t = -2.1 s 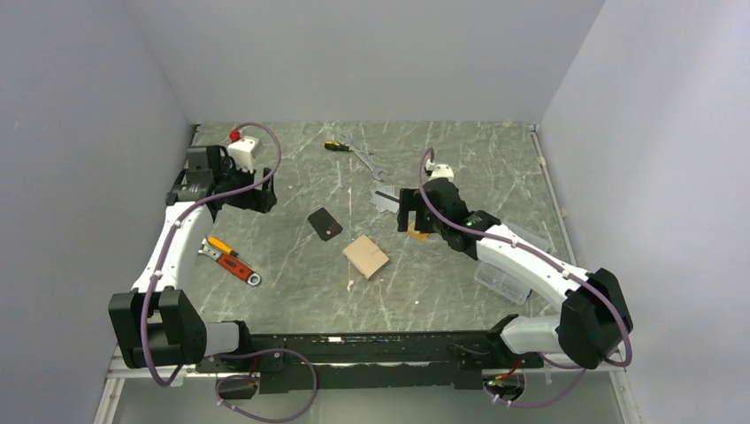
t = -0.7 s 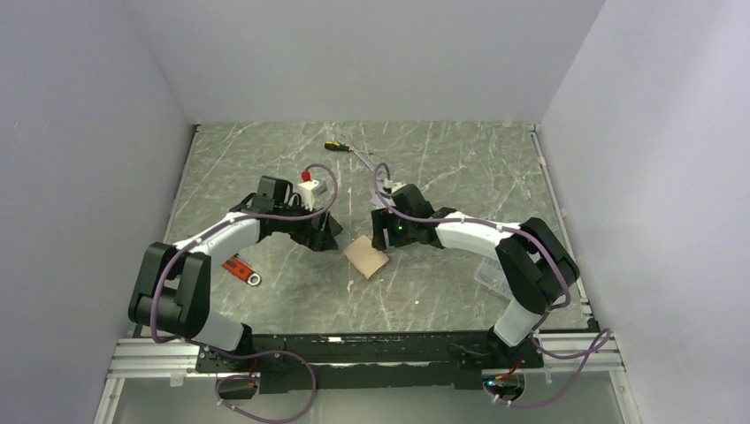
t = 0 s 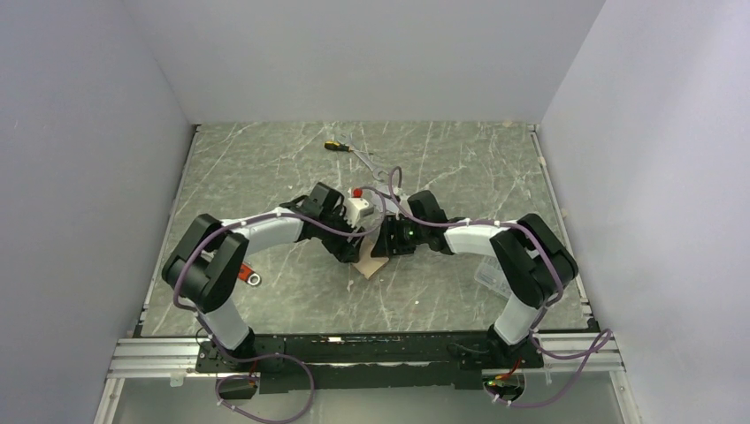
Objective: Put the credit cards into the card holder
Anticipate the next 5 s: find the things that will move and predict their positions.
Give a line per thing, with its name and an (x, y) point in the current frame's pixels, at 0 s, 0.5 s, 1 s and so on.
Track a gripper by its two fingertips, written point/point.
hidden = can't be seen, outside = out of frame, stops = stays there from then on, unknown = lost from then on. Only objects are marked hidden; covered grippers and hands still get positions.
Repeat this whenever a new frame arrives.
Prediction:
tan card holder: (369, 258) (370, 259) (367, 249) (364, 229) (360, 209) (354, 201) (362, 200) (344, 202) (332, 199) (328, 193) (326, 190)
robot's left gripper: (346, 246)/(358, 260) (349, 249)/(360, 261) (333, 211)/(345, 223) (326, 212)/(335, 208) (327, 219)/(336, 207) (325, 211)/(332, 198) (320, 205)/(325, 192) (325, 206)/(330, 191) (331, 198)/(333, 188) (332, 192)/(332, 192) (327, 189)/(328, 188)
robot's right gripper: (371, 255)/(383, 254) (377, 258)/(378, 258) (369, 253)/(370, 252) (371, 237)/(372, 237) (363, 218)/(363, 217) (353, 215)/(353, 215) (364, 211)/(365, 211) (351, 211)/(351, 210) (332, 211)/(333, 210) (331, 211)/(333, 208) (361, 187)/(392, 160)

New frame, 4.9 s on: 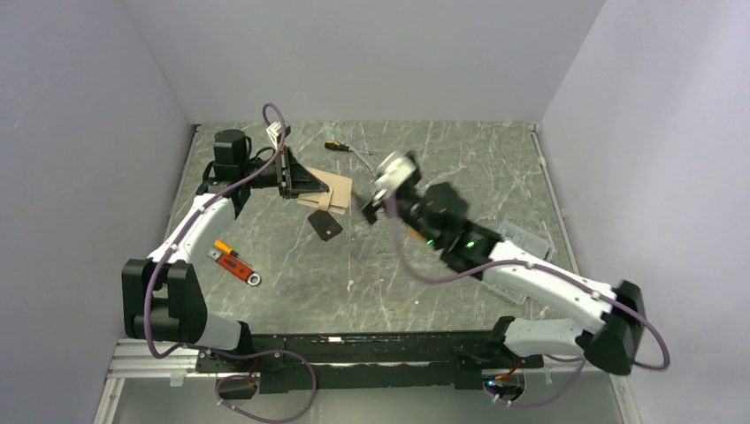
tan card holder: (326, 191) (329, 186) (332, 185) (335, 187) (341, 200) (342, 242) (345, 243) (346, 241) (339, 215) (339, 199) (340, 198)
robot's left gripper: (328, 189)/(328, 188) (330, 185)/(330, 185) (333, 185)/(334, 184) (336, 187)/(337, 186) (324, 180)/(328, 192) (325, 205)/(325, 225) (335, 235)/(330, 253) (335, 244)/(335, 244) (330, 216)/(330, 216) (334, 203)/(334, 203) (336, 202)/(336, 202)
robot's right gripper: (351, 193)/(381, 163) (354, 204)/(367, 191) (346, 200)/(346, 196) (345, 191)/(345, 191) (352, 201)/(353, 200) (354, 242)/(355, 241) (353, 244)/(353, 242) (352, 242)/(353, 241) (379, 208)/(389, 194) (364, 196)/(370, 187) (348, 185)/(349, 183)

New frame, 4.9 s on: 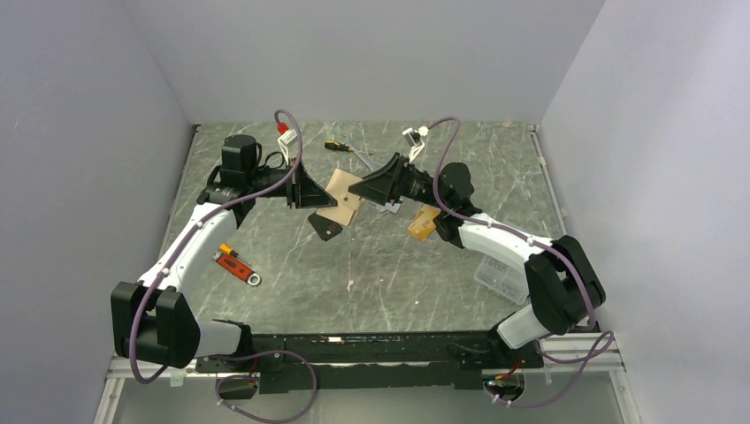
tan card holder: (340, 197) (342, 211) (341, 232) (343, 238) (339, 231) (336, 227) (337, 222) (338, 224) (345, 230) (364, 249) (358, 264)
robot's left gripper: (336, 202)/(336, 202) (336, 208)/(339, 213) (336, 212)/(334, 220) (337, 225)/(337, 225) (331, 218)/(331, 218) (331, 216)/(331, 216) (331, 213)/(331, 213) (331, 213)/(331, 213) (331, 218)/(331, 218) (362, 239)/(362, 239) (351, 254)/(357, 253)
robot's right gripper: (349, 187)/(351, 184) (347, 195)/(347, 194) (341, 216)/(341, 215) (338, 216)/(339, 209) (340, 231)/(359, 207) (336, 231)/(346, 217) (337, 220)/(341, 215) (350, 211)/(351, 211) (364, 202)/(365, 202) (396, 208)/(402, 206) (400, 208)/(416, 204)

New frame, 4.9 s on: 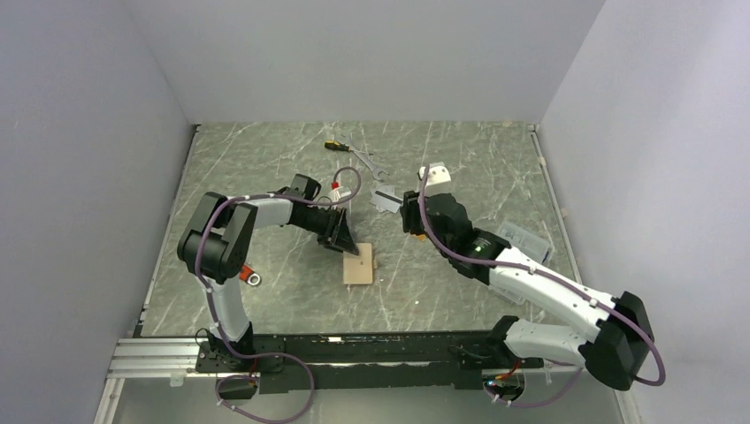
tan card holder: (359, 264) (356, 264) (355, 265) (355, 265) (364, 272) (369, 276) stops
robot's left gripper: (353, 253)/(358, 252) (340, 244)/(351, 250) (316, 213)/(328, 227) (282, 197)/(299, 206) (275, 191)/(294, 201) (274, 187)/(293, 201) (293, 189)/(310, 207) (300, 191)/(312, 216) (304, 197)/(311, 224) (309, 195)/(315, 222) (313, 196)/(317, 222)
robot's right gripper: (402, 208)/(416, 205) (386, 196)/(419, 191) (367, 189)/(394, 186) (327, 241)/(348, 227) (345, 257)/(363, 245) (363, 251)/(385, 239) (350, 203)/(368, 201) (340, 210)/(354, 210) (337, 214)/(349, 216) stops

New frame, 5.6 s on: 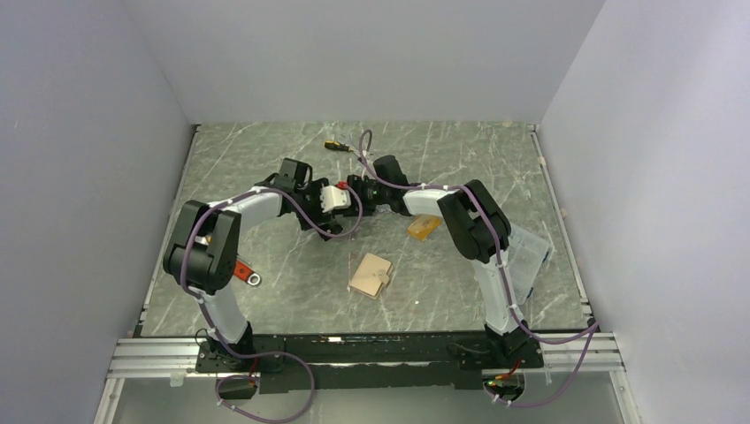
robot's left gripper: (318, 201)/(321, 223) (308, 200)/(316, 213) (312, 226)/(322, 229) (314, 232)/(324, 231) (320, 233)/(322, 233) (310, 226)/(312, 226) (303, 220)/(306, 221) (308, 223)/(310, 225) (305, 223)/(308, 226) (317, 224)/(318, 229) (311, 227)/(312, 231)
robot's right gripper: (332, 214)/(343, 215) (332, 213)/(344, 212) (333, 214)/(344, 212) (334, 216)/(342, 214) (330, 224)/(336, 222) (338, 216)/(346, 216) (325, 228)/(333, 227) (339, 215)/(342, 215) (317, 218)/(329, 216) (325, 213)/(336, 212) (328, 209)/(338, 211)

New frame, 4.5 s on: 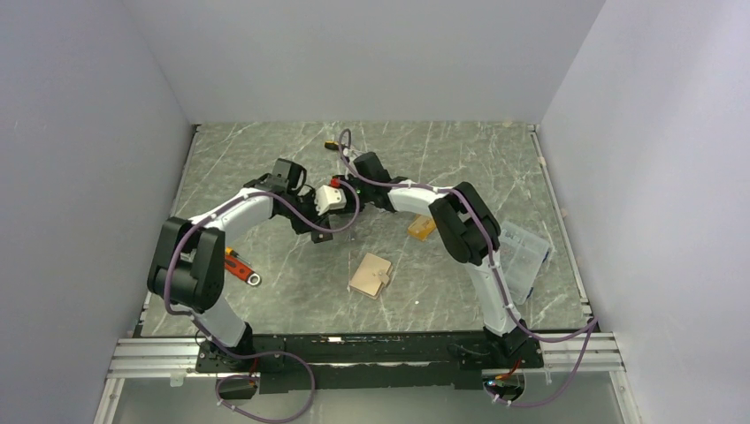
robot's right gripper: (325, 213)/(336, 212) (328, 209)/(338, 211) (327, 211)/(336, 213) (328, 210)/(336, 212) (326, 208)/(335, 211) (324, 209)/(334, 212) (326, 209)/(334, 214) (328, 214)/(334, 220) (327, 214)/(333, 220) (324, 214)/(327, 217) (322, 222)/(326, 225)

